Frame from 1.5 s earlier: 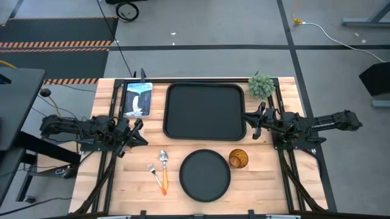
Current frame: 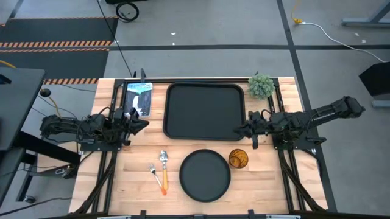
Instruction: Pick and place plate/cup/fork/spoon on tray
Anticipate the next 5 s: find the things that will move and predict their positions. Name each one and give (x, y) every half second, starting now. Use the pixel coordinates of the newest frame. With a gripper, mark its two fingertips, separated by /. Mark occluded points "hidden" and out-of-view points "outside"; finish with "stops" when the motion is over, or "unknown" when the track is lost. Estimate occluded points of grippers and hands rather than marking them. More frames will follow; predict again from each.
amber cup: (238, 159) (238, 159) (238, 159) (238, 159) (238, 158) (238, 155) (239, 148) (230, 114) (233, 93) (235, 90) (236, 90)
robot's left gripper: (149, 122)/(149, 123) (153, 123)/(153, 124) (155, 126)/(154, 129) (151, 135)/(149, 140) (151, 134)/(149, 138) (156, 133)/(155, 137) (156, 132)/(155, 137) (156, 132)/(155, 137) (156, 128)/(156, 132) stops
robot's right gripper: (232, 131)/(232, 131) (235, 142)/(235, 141) (234, 154)/(234, 146) (236, 156)/(235, 147) (237, 152)/(237, 146) (238, 151)/(238, 150) (239, 142)/(239, 142) (232, 105)/(232, 105) (237, 85)/(238, 85) (238, 86)/(239, 85) (233, 80)/(235, 76)

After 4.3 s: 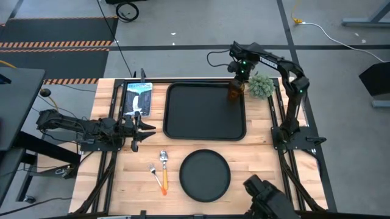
round black plate: (205, 175) (205, 175) (205, 175) (205, 175) (205, 175) (205, 175) (205, 175) (212, 177) (218, 149) (223, 120) (225, 117)
robot's right gripper: (238, 86)/(239, 85) (239, 81)/(241, 78) (212, 94)/(214, 89) (209, 133)/(210, 128) (221, 157)/(224, 152) (223, 162)/(226, 158) (224, 163)/(226, 160) (226, 159)/(227, 159) (237, 141)/(238, 141) (245, 122)/(245, 122) (246, 118)/(247, 119)

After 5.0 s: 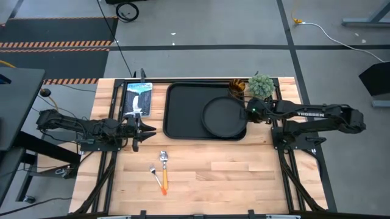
round black plate: (225, 117) (222, 117) (222, 117) (219, 117) stops
robot's left gripper: (156, 129)/(156, 133) (156, 130)/(156, 133) (156, 130)/(156, 133) (156, 130)/(156, 133) (156, 134)/(156, 138) (158, 136)/(158, 140) (157, 150)/(159, 152) (161, 159)/(164, 161) (160, 166)/(167, 168) (162, 169)/(167, 171) (163, 170)/(168, 172)
robot's right gripper: (246, 118)/(247, 119) (239, 119)/(242, 119) (245, 118)/(248, 118) (239, 119)/(242, 119) (237, 119)/(240, 118) (235, 104)/(239, 102) (226, 117)/(229, 113) (227, 135)/(229, 131) (229, 143)/(230, 139) (229, 146)/(229, 142) (229, 148)/(229, 143)

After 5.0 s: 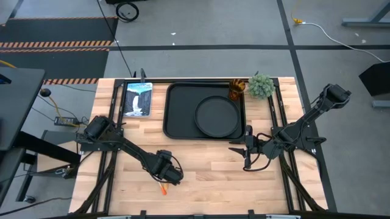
spoon with yellow-orange handle: (165, 171) (165, 171) (164, 170) (169, 160) (182, 132) (185, 116) (184, 115) stops
robot's left gripper: (163, 170)/(168, 172) (163, 170)/(167, 172) (164, 171)/(166, 172) (170, 158)/(172, 159) (184, 132)/(186, 133) (184, 114)/(186, 114) (184, 112)/(188, 112) (183, 124)/(189, 125) (179, 116)/(185, 117) (181, 115)/(188, 115) (183, 117)/(187, 118)

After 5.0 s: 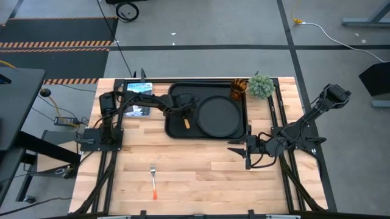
robot's left gripper: (183, 117)/(187, 118) (187, 119)/(190, 119) (189, 120)/(191, 120) (189, 119)/(191, 119) (189, 118)/(192, 118) (188, 119)/(194, 119) (189, 145)/(194, 147) (168, 179)/(174, 181) (151, 184)/(157, 183) (151, 179)/(156, 178) (155, 178)/(155, 178)
robot's right gripper: (228, 148)/(228, 143) (227, 148)/(228, 143) (227, 148)/(228, 143) (228, 152)/(228, 146) (228, 152)/(228, 147) (228, 152)/(228, 147) (229, 153)/(228, 148) (229, 155)/(229, 150) stops

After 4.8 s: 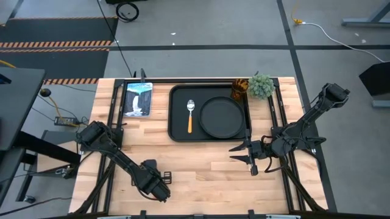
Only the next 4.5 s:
fork with orange handle: hidden hidden (176, 134) (179, 122) (181, 116) (182, 117) (182, 117) (182, 117) hidden hidden
robot's left gripper: (153, 179)/(155, 179) (161, 165)/(161, 165) (177, 131)/(178, 131) (182, 113)/(182, 113) (181, 113)/(183, 113) (184, 115)/(189, 117) (195, 123)/(196, 126) (193, 116)/(193, 116) (195, 115)/(195, 116) (204, 122)/(204, 123)
robot's right gripper: (230, 157)/(229, 151) (230, 156)/(229, 151) (229, 154)/(228, 148) (229, 154)/(228, 148) (229, 154)/(228, 148) (230, 152)/(230, 146) (232, 143)/(232, 142) (236, 126)/(236, 125) stops

